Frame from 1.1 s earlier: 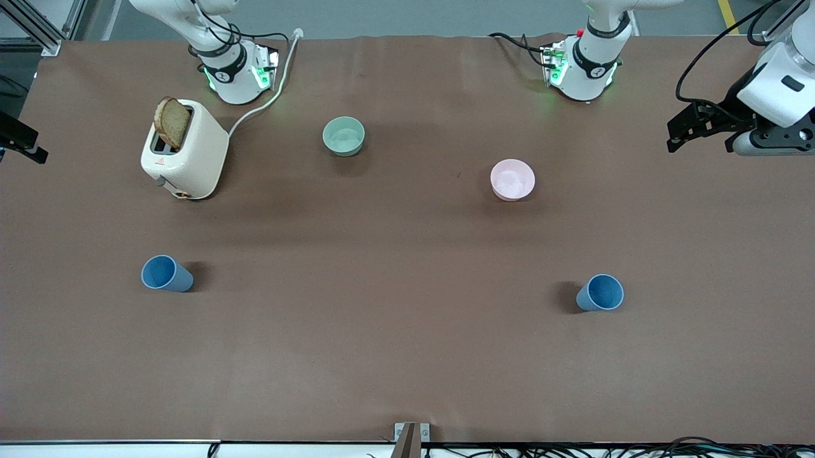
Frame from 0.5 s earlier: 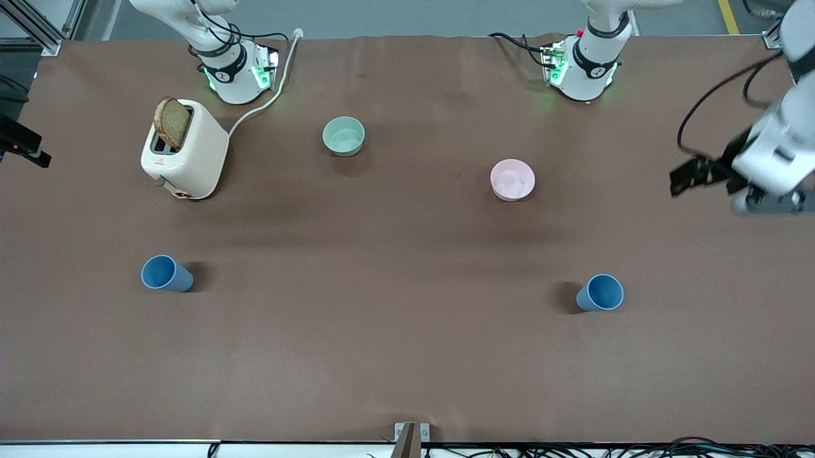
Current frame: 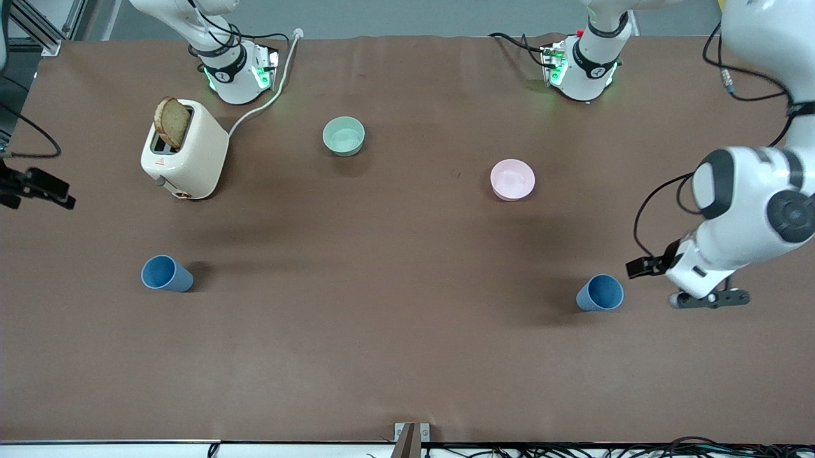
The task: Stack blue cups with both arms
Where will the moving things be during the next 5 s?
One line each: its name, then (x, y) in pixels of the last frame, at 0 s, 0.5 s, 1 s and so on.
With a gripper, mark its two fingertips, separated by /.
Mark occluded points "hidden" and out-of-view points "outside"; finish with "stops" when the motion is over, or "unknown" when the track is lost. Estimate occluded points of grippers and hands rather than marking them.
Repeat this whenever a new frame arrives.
blue cup: (167, 274) (167, 274) (167, 274) (167, 274) (160, 267) (128, 236) (110, 201) (206, 204) (300, 206) (372, 207) (399, 205)
blue cup: (600, 293) (576, 286) (551, 280) (514, 266) (422, 220) (400, 209) (409, 216) (409, 211) stops
robot's left gripper: (633, 275)/(673, 272) (608, 287)/(633, 286) (607, 289)/(609, 289) (521, 266)/(523, 266) (428, 214)/(430, 213) (409, 206)/(413, 205) (435, 245)/(462, 234) (552, 242)/(599, 226) (647, 200)/(703, 194) (685, 161)/(739, 160) (679, 159)/(734, 158)
robot's right gripper: (20, 203)/(70, 203) (80, 256)/(120, 258) (119, 271)/(152, 274) (141, 273)/(159, 275) (147, 272)/(149, 272) (106, 235)/(108, 235) (64, 199)/(67, 199) (140, 201)/(142, 201) (283, 205)/(285, 205) (357, 204)/(359, 205) (381, 203)/(383, 203)

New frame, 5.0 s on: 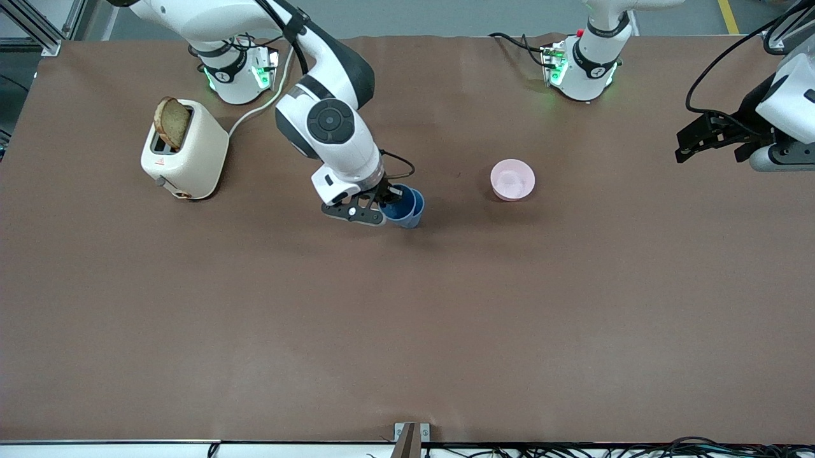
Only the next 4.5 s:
blue cup: (400, 205) (410, 194) stops
robot's right gripper: (381, 203)/(383, 203) (391, 191)/(392, 191) (391, 185)/(393, 185) (392, 182)/(393, 182) (394, 179)/(396, 179) (385, 177)/(405, 180) (318, 195)/(359, 200) (135, 209)/(182, 215) (13, 164)/(66, 167) outside/(55, 145)

